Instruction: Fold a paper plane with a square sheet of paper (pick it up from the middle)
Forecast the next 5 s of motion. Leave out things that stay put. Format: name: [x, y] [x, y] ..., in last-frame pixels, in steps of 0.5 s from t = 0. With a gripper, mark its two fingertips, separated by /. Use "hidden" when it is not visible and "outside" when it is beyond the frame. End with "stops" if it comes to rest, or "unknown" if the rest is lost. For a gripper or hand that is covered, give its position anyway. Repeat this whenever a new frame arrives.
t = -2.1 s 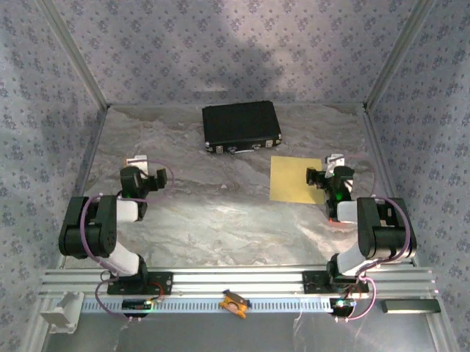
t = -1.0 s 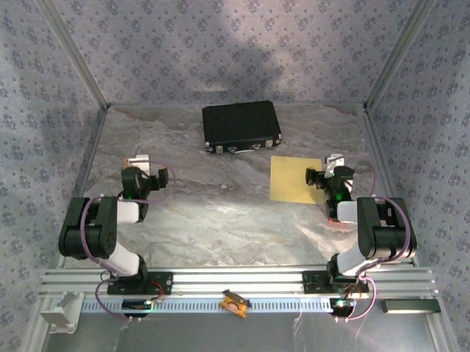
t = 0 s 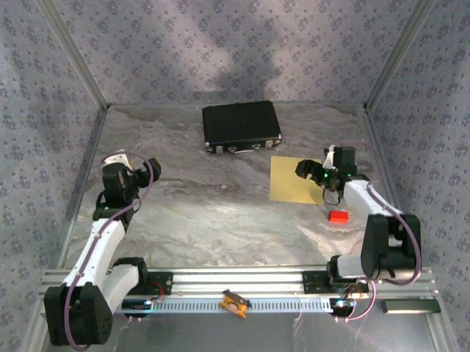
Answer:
yellow paper sheet: [297, 180] [293, 179] [277, 184] [263, 192] [257, 196] [246, 201] [239, 204] stops
robot's left gripper: [130, 172]/[153, 161] [151, 183]/[171, 172] [155, 184]/[175, 174] [169, 183]/[190, 175] [172, 185]/[193, 177] [179, 187]/[199, 179] [197, 185]/[217, 179] [226, 200]/[250, 200] [224, 202]/[249, 203] stops
robot's right gripper: [300, 169]/[319, 178] [291, 174]/[307, 183] [276, 180]/[291, 188] [262, 189]/[278, 197] [259, 188]/[274, 196] [245, 195]/[259, 204] [249, 187]/[264, 199] [279, 182]/[298, 196] [281, 184]/[300, 197] stops

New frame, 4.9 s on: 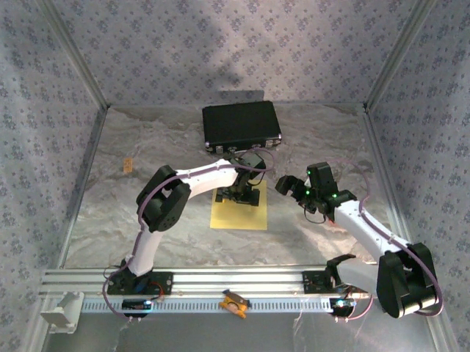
yellow paper sheet: [239, 204] [239, 204] [239, 204] [239, 203] [239, 201] [242, 197] [256, 191] [258, 192] [257, 197] stops
robot's left gripper: [225, 202]/[250, 204] [226, 202]/[250, 205] [225, 202]/[250, 204] [228, 202]/[246, 203] [232, 201]/[242, 202] [237, 195]/[246, 194] [253, 189]/[259, 186] [253, 193]/[259, 190] [251, 197]/[258, 193] [248, 198]/[255, 194] [243, 200]/[254, 195]

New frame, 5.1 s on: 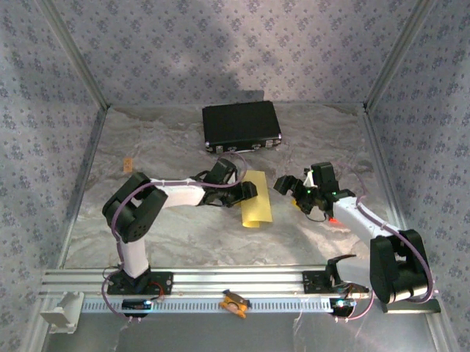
yellow paper sheet: [255, 198] [250, 199] [247, 201] stops
robot's left gripper: [243, 200]/[255, 195] [236, 200]/[249, 196] [232, 200]/[245, 198] [232, 201]/[245, 199] [232, 201]/[245, 200] [232, 201]/[245, 200] [231, 201]/[245, 197] [239, 196]/[247, 193] [235, 201]/[244, 197] [235, 202]/[243, 199] [232, 201]/[241, 199]
robot's right gripper: [275, 187]/[291, 201] [273, 190]/[289, 203] [267, 189]/[283, 201] [264, 195]/[277, 203] [260, 199]/[266, 203] [254, 206]/[256, 206] [256, 206]/[256, 206] [256, 206]/[257, 206] [256, 206]/[257, 206] [263, 193]/[266, 195] [275, 189]/[278, 191]

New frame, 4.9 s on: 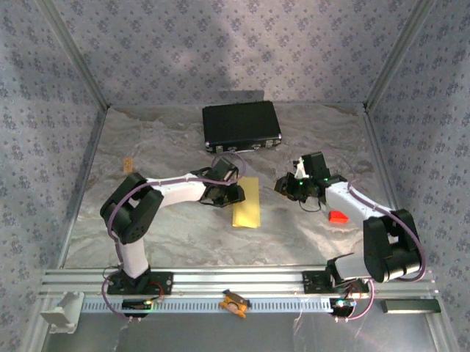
robot's left gripper: [233, 201]/[241, 199] [232, 201]/[241, 198] [232, 201]/[241, 198] [232, 201]/[242, 198] [232, 201]/[242, 199] [232, 201]/[242, 199] [232, 202]/[242, 199] [232, 202]/[242, 199] [232, 202]/[242, 199] [231, 198]/[244, 195] [239, 184]/[243, 183]
robot's right gripper: [275, 189]/[278, 191] [275, 191]/[278, 193] [274, 191]/[278, 193] [273, 192]/[277, 195] [272, 193]/[276, 196] [271, 195]/[275, 197] [265, 202]/[265, 202] [255, 202]/[255, 202] stops

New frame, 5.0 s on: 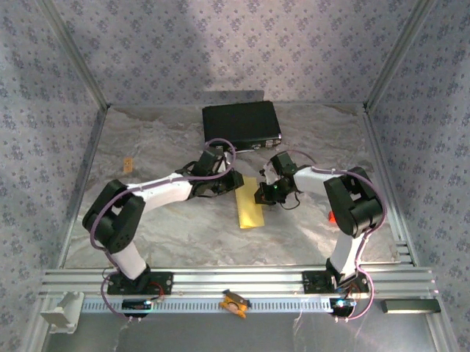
robot's left gripper: [240, 184]/[243, 183] [244, 188]/[244, 188] [241, 193]/[241, 193] [240, 194]/[240, 194] [237, 189]/[238, 189] [239, 183]/[240, 183] [237, 183]/[237, 183] [231, 177]/[231, 177] [234, 172]/[234, 172] [239, 196]/[240, 196] [237, 198]/[238, 198]

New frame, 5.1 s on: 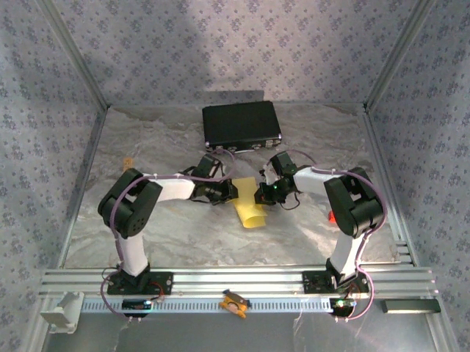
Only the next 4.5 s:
robot's left gripper: [237, 198]/[238, 197] [240, 202]/[241, 202] [237, 205]/[238, 204] [243, 203]/[244, 203] [240, 210]/[241, 210] [244, 208]/[245, 208] [240, 215]/[242, 214] [243, 211]/[244, 210] [243, 218]/[244, 218] [241, 219]/[243, 219]

